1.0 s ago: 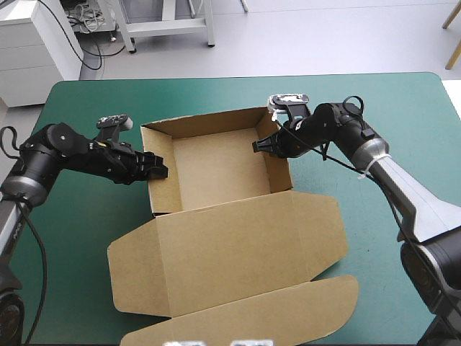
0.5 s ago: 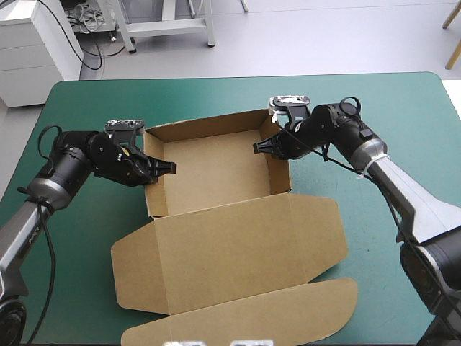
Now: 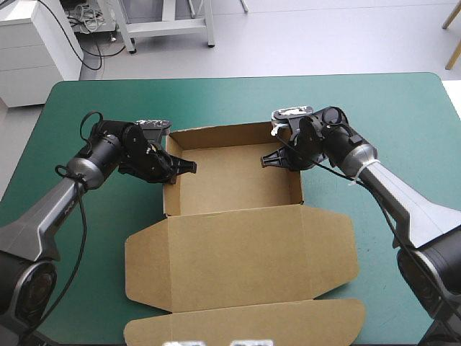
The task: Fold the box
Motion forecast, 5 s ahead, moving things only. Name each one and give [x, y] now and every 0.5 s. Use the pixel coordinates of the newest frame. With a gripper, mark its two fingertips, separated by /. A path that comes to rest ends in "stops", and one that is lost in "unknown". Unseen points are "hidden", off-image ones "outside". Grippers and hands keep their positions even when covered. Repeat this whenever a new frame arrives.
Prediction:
brown cardboard box: [240, 239] [238, 241] [243, 239] [250, 233] [248, 233] [246, 232] [246, 232] [246, 232] [246, 232] [273, 222] [361, 200]
left gripper: [178, 173]/[173, 171] [184, 174]/[179, 172] [196, 175]/[189, 172] [208, 173]/[196, 169] [200, 154]/[189, 149] [192, 135]/[182, 130] [167, 127]/[155, 112] [145, 186]/[133, 162] [133, 276]/[122, 243] [123, 324]/[115, 282] [122, 335]/[113, 291]
right gripper: [290, 166]/[295, 164] [292, 177]/[297, 175] [292, 176]/[298, 174] [287, 162]/[296, 160] [290, 157]/[302, 154] [293, 152]/[308, 149] [293, 169]/[315, 166] [298, 174]/[311, 172] [301, 174]/[308, 172] [326, 162]/[333, 160] [425, 147]/[431, 147]

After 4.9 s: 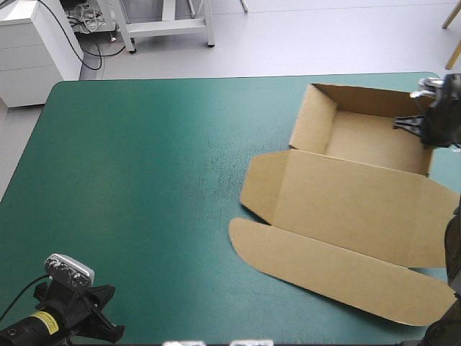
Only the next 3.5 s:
brown cardboard box: [353, 199] [404, 203] [409, 207] stops
right gripper: [425, 147]/[431, 147] outside outside outside outside [418, 197]/[441, 192] [391, 244]/[415, 232] [363, 295]/[386, 274]

